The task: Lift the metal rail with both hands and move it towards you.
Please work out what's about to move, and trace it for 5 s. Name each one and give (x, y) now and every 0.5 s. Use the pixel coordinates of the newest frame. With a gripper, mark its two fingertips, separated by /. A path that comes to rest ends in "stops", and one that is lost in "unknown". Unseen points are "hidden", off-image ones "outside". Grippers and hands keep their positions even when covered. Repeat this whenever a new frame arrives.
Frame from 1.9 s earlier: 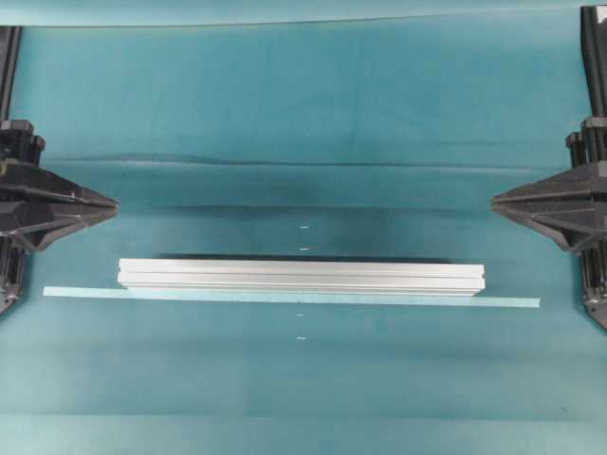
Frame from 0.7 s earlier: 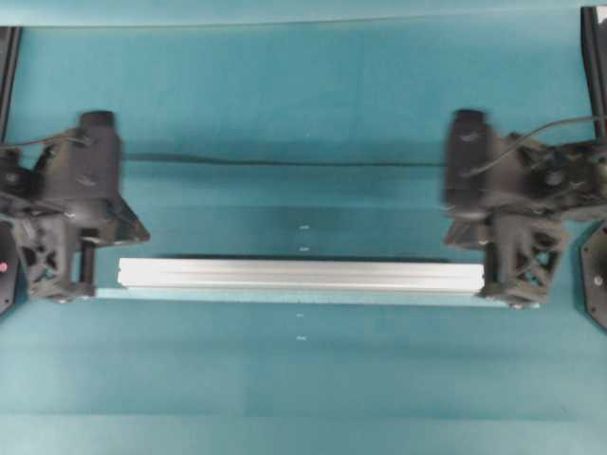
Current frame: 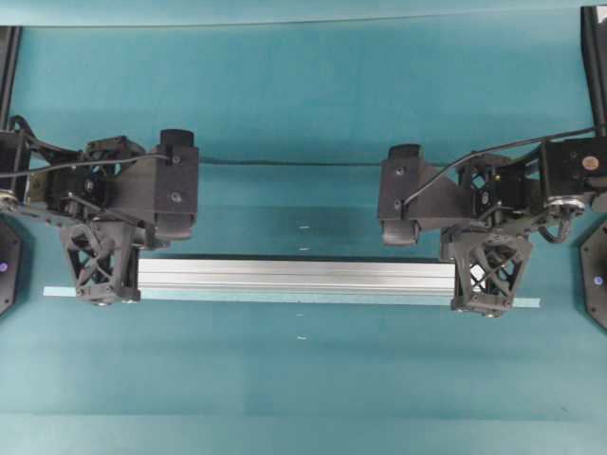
robot's left gripper: (186, 246)/(186, 246) (183, 243)/(183, 255) (181, 217)/(178, 288) (194, 236)/(190, 304) (200, 242)/(196, 307) (206, 233)/(204, 295) (213, 243)/(210, 304) (216, 246)/(213, 305) (214, 271)/(212, 291) (214, 271)/(212, 291) (207, 268)/(206, 288)
robot's right gripper: (438, 265)/(438, 263) (431, 284)/(433, 244) (428, 292)/(432, 225) (419, 305)/(421, 241) (417, 310)/(416, 247) (408, 312)/(407, 251) (401, 314)/(399, 254) (400, 314)/(399, 256) (400, 298)/(400, 274) stops

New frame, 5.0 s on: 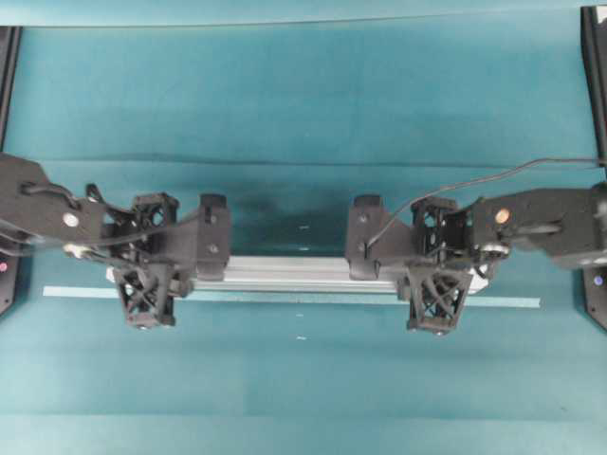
silver metal rail: (299, 273) (296, 249) (294, 216) (289, 190) (290, 188) (292, 198) (294, 227) (296, 253) (301, 267) (302, 272) (302, 274)
robot's left gripper: (207, 267)/(205, 288) (192, 241)/(191, 265) (173, 209)/(172, 237) (159, 178)/(158, 210) (158, 173)/(158, 204) (159, 178)/(158, 209) (177, 219)/(176, 244) (194, 243)/(194, 265) (206, 255)/(206, 275) (205, 258)/(204, 278) (208, 260)/(207, 280)
robot's right gripper: (397, 298)/(398, 274) (413, 277)/(414, 250) (437, 249)/(437, 216) (446, 230)/(448, 194) (446, 229)/(448, 193) (446, 234)/(448, 200) (421, 259)/(423, 230) (408, 283)/(409, 258) (407, 295)/(408, 271) (404, 302)/(405, 278) (404, 305)/(405, 281)

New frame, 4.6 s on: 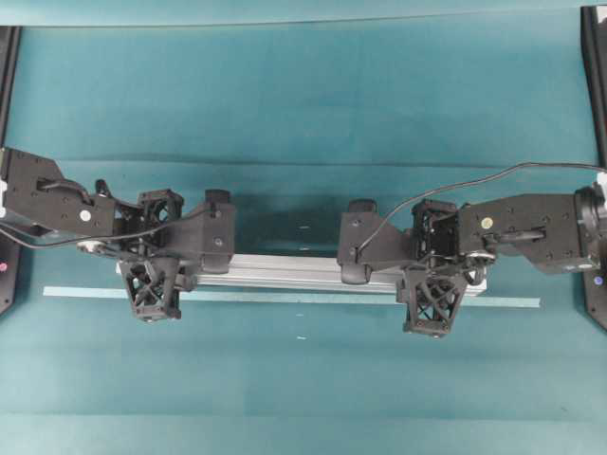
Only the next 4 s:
robot's left gripper: (205, 259)/(204, 279) (209, 261)/(208, 281) (210, 267)/(210, 287) (210, 267)/(210, 287) (211, 255)/(214, 298) (211, 248)/(215, 307) (210, 229)/(209, 296) (183, 194)/(180, 271) (153, 168)/(147, 252)
robot's right gripper: (403, 302)/(405, 278) (403, 306)/(405, 282) (403, 303)/(404, 279) (399, 300)/(401, 277) (396, 308)/(400, 268) (393, 320)/(398, 261) (382, 287)/(390, 224) (412, 258)/(418, 187) (478, 237)/(478, 160)

